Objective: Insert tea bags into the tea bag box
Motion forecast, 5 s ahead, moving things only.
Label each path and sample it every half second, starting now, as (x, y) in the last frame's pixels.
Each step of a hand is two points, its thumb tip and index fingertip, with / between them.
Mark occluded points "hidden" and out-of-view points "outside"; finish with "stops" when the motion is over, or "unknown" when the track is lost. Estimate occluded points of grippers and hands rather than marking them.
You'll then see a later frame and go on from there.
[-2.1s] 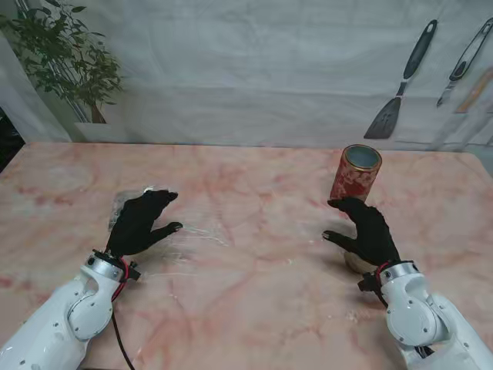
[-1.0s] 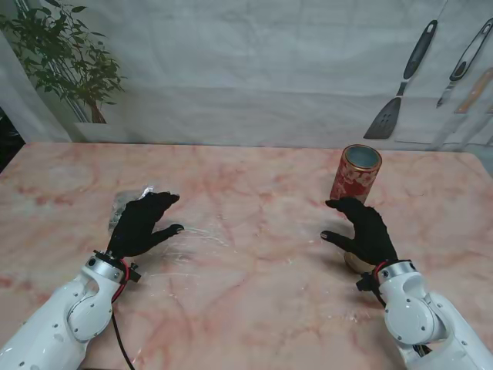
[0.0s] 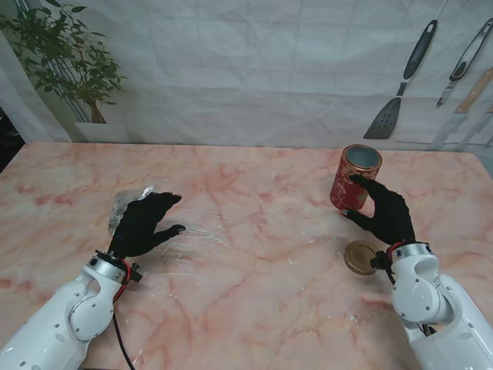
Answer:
red cylindrical tea tin: (355, 177) (355, 177) (355, 176) (351, 175) (346, 174) (344, 168) (328, 163) (298, 162) (272, 166) (261, 170) (256, 173)
right robot hand: (343, 212)/(350, 177) (346, 198)/(353, 163) (350, 186)/(356, 153) (356, 182)/(360, 157) (360, 182)/(363, 167) (356, 179)/(358, 165) (342, 173)/(343, 159) (313, 170)/(315, 157) (289, 170)/(289, 158) (278, 173)/(276, 160) (273, 177)/(270, 163)

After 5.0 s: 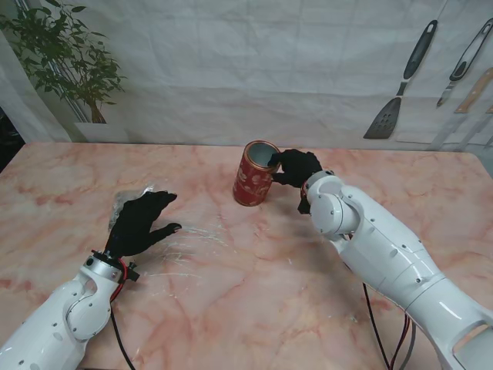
left robot hand: (181, 227)/(176, 196) (181, 227)/(176, 196) (181, 227)/(176, 196) (181, 227)/(176, 196) (181, 227)/(177, 197) (181, 228)/(177, 197) (182, 229)/(178, 198) (181, 229)/(177, 198) (181, 227)/(176, 196) (178, 218)/(166, 187) (177, 213)/(159, 183)
right robot hand: (273, 177)/(270, 163) (277, 170)/(272, 158) (269, 173)/(267, 157) (271, 175)/(269, 147) (291, 186)/(289, 153) (308, 208)/(310, 173) (314, 221)/(319, 186) (317, 227)/(322, 193) (320, 231)/(327, 200) stops

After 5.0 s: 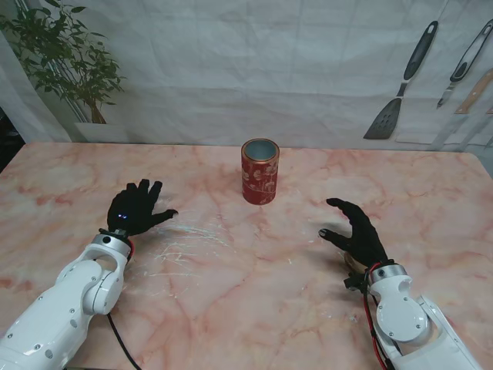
clear plastic bag of tea bags: hidden hidden (133, 209) (135, 208) (137, 209) (137, 209) (140, 208) (148, 208) (151, 209) (152, 210) (166, 211)
small pyramid tea bag: hidden hidden hidden (146, 201) (149, 203) (149, 202) (150, 201) (157, 201) (159, 203) (159, 203) (174, 204)
left robot hand: (177, 213)/(159, 183) (167, 208)/(149, 180) (149, 197)/(144, 183) (144, 196)/(140, 181) (151, 196)/(145, 181) (160, 202)/(145, 180) (147, 193)/(143, 179) (148, 190)/(146, 178) (151, 191)/(149, 181) (152, 188)/(148, 181) (165, 185)/(159, 179)
right robot hand: (320, 233)/(327, 201) (319, 233)/(326, 201) (318, 233)/(325, 201) (318, 233)/(325, 201) (317, 233)/(324, 202) (317, 233)/(324, 202) (317, 233)/(323, 203) (316, 232)/(323, 204) (315, 231)/(321, 204) (314, 231)/(319, 206) (304, 227)/(304, 209)

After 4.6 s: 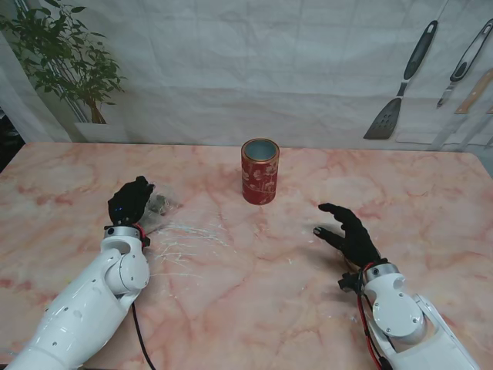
clear plastic bag of tea bags: (152, 210) (170, 211) (189, 212) (207, 210) (225, 213) (237, 222) (242, 227) (245, 232) (249, 233) (253, 231) (253, 234)
small pyramid tea bag: (159, 203) (179, 205) (199, 206) (217, 205) (235, 207) (246, 216) (249, 219) (251, 223) (254, 223) (258, 221) (259, 223)
left robot hand: (153, 187)/(148, 181) (169, 184)/(163, 179) (185, 181)/(179, 176) (202, 177)/(195, 172) (223, 180)/(216, 175) (239, 191)/(232, 186) (247, 196)/(239, 191) (254, 202)/(247, 195) (259, 207)/(253, 199) (264, 210)/(258, 202) (267, 212)/(261, 203)
right robot hand: (314, 230)/(319, 207) (300, 226)/(299, 210) (287, 221)/(279, 213) (274, 222)/(264, 219) (267, 224)/(258, 223) (266, 221)/(259, 222) (267, 215)/(258, 217) (265, 214)/(256, 215) (264, 215)/(256, 213) stops

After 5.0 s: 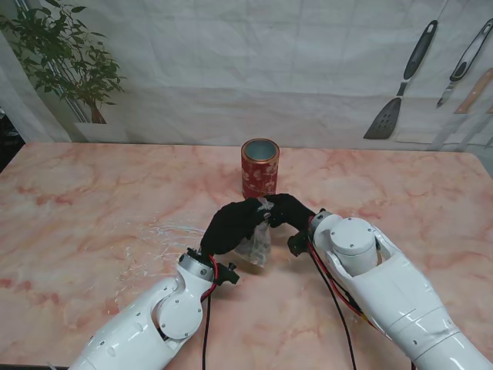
clear plastic bag of tea bags: (253, 234) (255, 234) (253, 229) (250, 226) (246, 225) (242, 223) (230, 217) (212, 213) (204, 217) (206, 219) (206, 220)
small pyramid tea bag: (259, 223) (261, 221) (261, 216) (265, 210) (270, 205) (276, 200) (279, 189) (280, 168) (272, 148) (267, 137) (264, 130)
left robot hand: (267, 212)/(261, 203) (268, 210)/(262, 201) (260, 203)/(254, 194) (252, 196)/(245, 189) (247, 194)/(241, 187) (243, 191)/(236, 185) (226, 183)/(219, 178) (205, 177)/(197, 172) (199, 179)/(192, 174) (201, 182)/(193, 177) (202, 184)/(194, 179)
right robot hand: (265, 217)/(260, 211) (267, 215)/(261, 210) (265, 213)/(265, 209) (268, 209)/(271, 204) (273, 203)/(276, 197) (279, 197)/(282, 189) (283, 187)/(285, 180) (283, 167)/(288, 160) (277, 146)/(282, 140) (271, 135)/(277, 129) (267, 128)/(274, 123)

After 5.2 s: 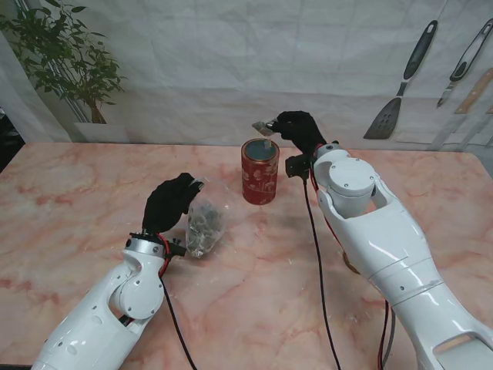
small pyramid tea bag: (263, 128) (266, 138) (267, 144) (266, 148) (263, 149) (260, 149) (257, 146) (257, 146) (261, 149) (264, 149) (259, 150)
right robot hand: (267, 126)/(273, 122) (269, 136)/(272, 133) (271, 144)/(269, 140) (270, 148)/(264, 141) (267, 149)/(259, 137) (265, 148)/(255, 133) (263, 143)/(254, 132) (263, 142)/(252, 133) (267, 146)/(256, 137) (269, 145)/(259, 141) (265, 146)/(251, 142)

